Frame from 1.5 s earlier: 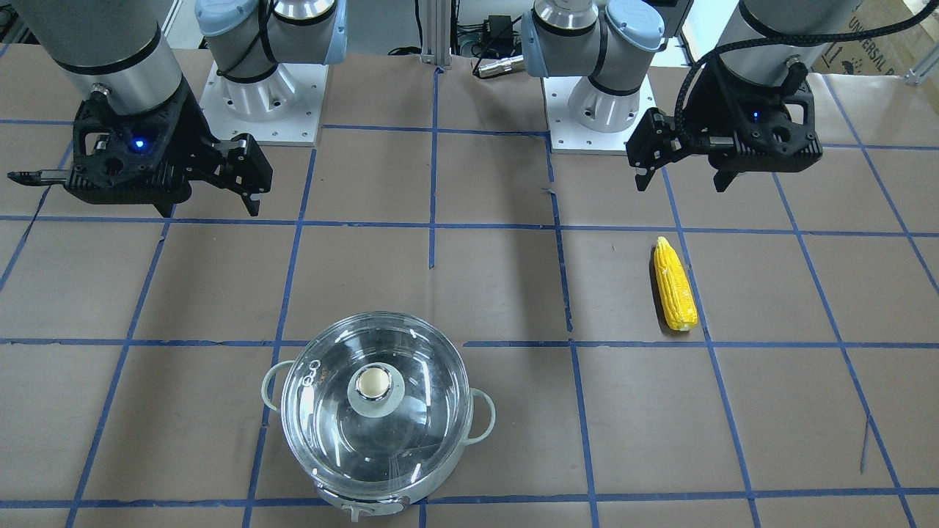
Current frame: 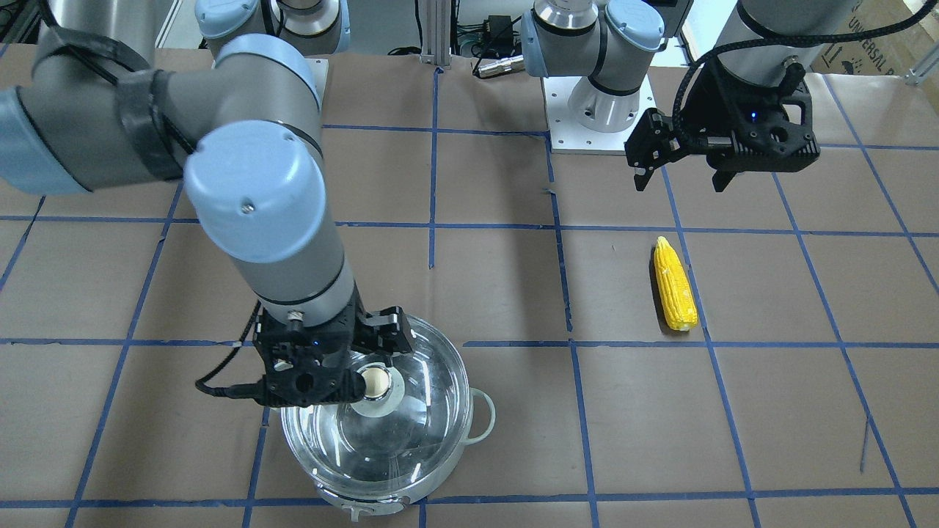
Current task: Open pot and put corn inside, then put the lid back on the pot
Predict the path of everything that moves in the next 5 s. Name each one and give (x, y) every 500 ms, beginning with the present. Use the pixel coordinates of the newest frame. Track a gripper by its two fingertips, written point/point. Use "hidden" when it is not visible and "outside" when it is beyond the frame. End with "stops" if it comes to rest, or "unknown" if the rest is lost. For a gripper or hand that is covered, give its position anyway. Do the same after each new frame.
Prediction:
glass pot lid: (376, 403) (376, 403) (376, 403) (374, 402) (361, 388) (310, 332) (259, 277) (221, 238) (219, 247) (217, 253) (216, 254)
robot's left gripper: (712, 188)/(640, 187) (712, 188)/(640, 187) (712, 188)/(640, 187) (711, 189)/(640, 187) (712, 188)/(640, 187) (707, 185)/(637, 183) (700, 232)/(640, 227) (705, 273)/(653, 267) (711, 293)/(663, 284) (699, 300)/(656, 296) (687, 302)/(667, 301)
robot's right gripper: (382, 358)/(307, 362) (414, 382)/(343, 387) (415, 381)/(346, 387) (401, 386)/(358, 390) (388, 373)/(349, 376) (307, 290)/(263, 294) (241, 220)/(198, 222) (237, 223)/(196, 225) (236, 232)/(195, 234) stops

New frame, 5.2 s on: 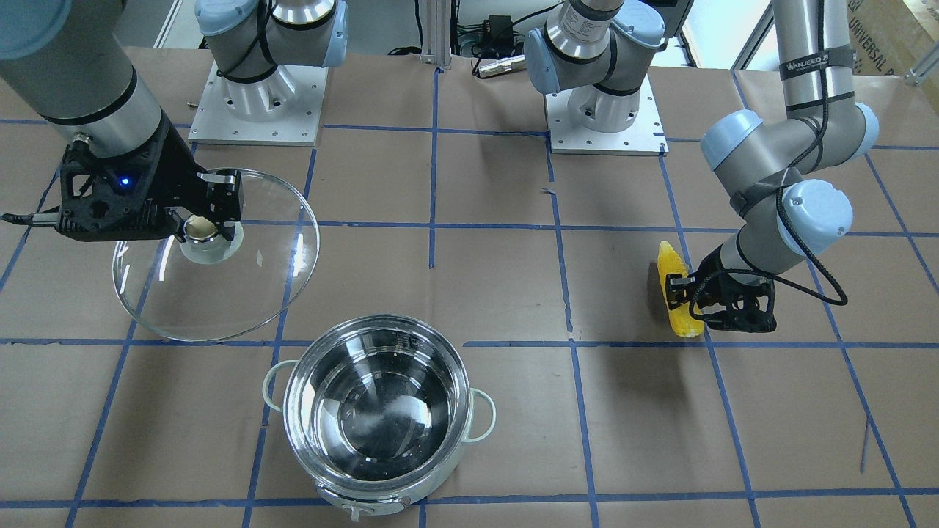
glass pot lid: (216, 255) (194, 257) (176, 258) (159, 258) (143, 258) (158, 261) (188, 265) (252, 306) (325, 355) (388, 399) (385, 401)
yellow corn cob: (679, 290) (654, 309) (586, 338) (495, 372) (404, 406) (371, 415) (364, 414) stops
robot's left gripper: (689, 306)/(669, 305) (678, 323)/(654, 321) (597, 356)/(570, 353) (486, 413)/(458, 412) (425, 430)/(404, 429) (437, 422)/(373, 419) (535, 402)/(460, 398) (666, 299)/(592, 294) (709, 189)/(636, 185) stops
robot's right gripper: (231, 236)/(191, 238) (207, 240)/(166, 241) (188, 242)/(148, 242) (166, 243)/(125, 242) (154, 241)/(113, 240) (148, 242)/(108, 242) (186, 244)/(145, 245) (293, 297)/(251, 305) (389, 362)/(350, 374) (409, 380)/(372, 392) (404, 383)/(367, 395)

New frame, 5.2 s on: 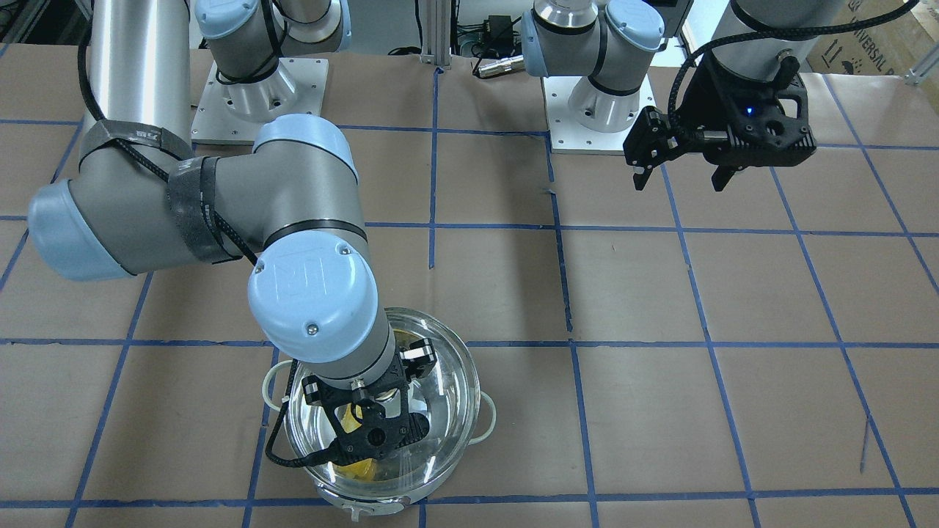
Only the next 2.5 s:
robot's right gripper: (403, 383)/(366, 395) (401, 381)/(364, 393) (396, 383)/(360, 395) (395, 384)/(358, 396) (400, 385)/(338, 404) (365, 370)/(288, 390)

